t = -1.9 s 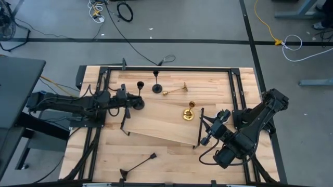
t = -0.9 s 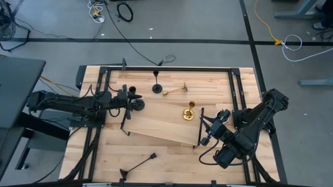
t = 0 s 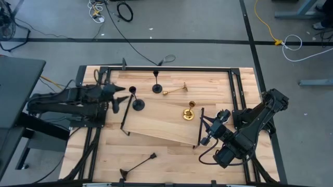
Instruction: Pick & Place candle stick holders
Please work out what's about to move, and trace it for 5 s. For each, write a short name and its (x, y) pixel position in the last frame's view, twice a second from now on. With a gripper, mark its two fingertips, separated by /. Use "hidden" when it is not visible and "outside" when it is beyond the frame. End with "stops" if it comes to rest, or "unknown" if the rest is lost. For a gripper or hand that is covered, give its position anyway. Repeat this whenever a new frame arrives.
black candlestick holder: (157, 83) (157, 83) (157, 83) (157, 83) (157, 83) (157, 83) (157, 83) (157, 84) (152, 81) (143, 77) (132, 78)
robot's left gripper: (127, 89)/(129, 96) (119, 76)/(125, 81) (132, 72)/(136, 77) (147, 75)/(149, 80) (154, 77)/(156, 83) (157, 76)/(159, 82) (159, 78)/(159, 80) (159, 78)/(159, 78) (158, 75)/(158, 75) (147, 69)/(147, 69) (131, 67)/(131, 67)

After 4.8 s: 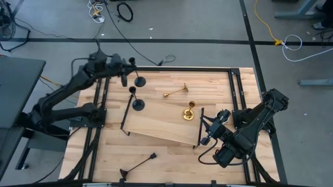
black candlestick holder: (137, 74) (124, 84) (110, 94) (120, 101) (124, 109) (132, 111) stops
robot's left gripper: (137, 67)/(137, 67) (120, 74)/(120, 74) (109, 86)/(109, 86) (119, 93)/(119, 93) (123, 102)/(123, 102) (132, 106)/(132, 106) (134, 106)/(134, 106) (133, 106)/(133, 106) (135, 106)/(135, 107) (134, 105)/(134, 106) (133, 104)/(132, 110)

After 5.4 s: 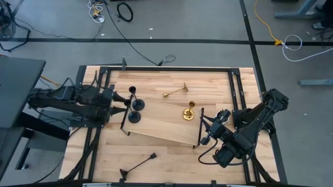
robot's left gripper: (129, 102)/(128, 110) (121, 106)/(120, 112) (120, 115)/(120, 120) (120, 131)/(119, 136) (119, 153)/(119, 158) (120, 162)/(122, 169) (128, 159)/(132, 166) (135, 161)/(139, 167) (137, 161)/(141, 167) (138, 163)/(141, 168) (140, 165)/(140, 166)

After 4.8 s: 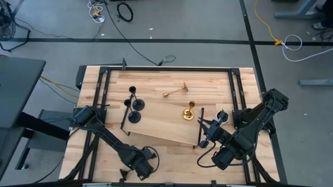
black candlestick holder: (136, 166) (140, 167) (141, 162) (137, 156) (132, 153) (126, 134) (127, 129) (130, 127) (130, 126) stops
robot's left gripper: (139, 164)/(141, 167) (140, 166)/(140, 166) (147, 163)/(147, 163) (141, 151)/(141, 151) (140, 150)/(140, 150) (129, 126)/(129, 126) (130, 127)/(130, 127) (132, 124)/(132, 124) stops

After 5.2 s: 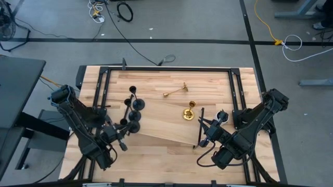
black candlestick holder: (131, 125) (130, 124) (130, 124) (129, 123) (128, 122) (127, 122) (127, 122) (127, 122) (125, 122) stops
robot's left gripper: (132, 123)/(133, 124) (133, 123)/(133, 123) (132, 119)/(132, 120) (132, 121)/(132, 122) (130, 119)/(132, 122) (130, 116)/(132, 120) (130, 114)/(133, 118) (127, 113)/(131, 119) (123, 112)/(127, 119) (125, 114)/(127, 117) (127, 115)/(127, 115)

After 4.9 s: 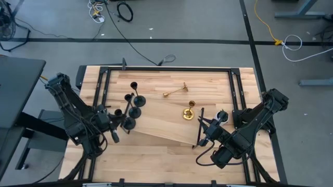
robot's left gripper: (127, 115)/(127, 115) (126, 115)/(127, 117) (126, 115)/(128, 119) (125, 116)/(129, 124) (122, 117)/(125, 125) (114, 110)/(120, 116) (114, 104)/(120, 108) (114, 104)/(118, 107) (108, 104)/(112, 107) (108, 100)/(112, 102) (113, 102)/(117, 105)

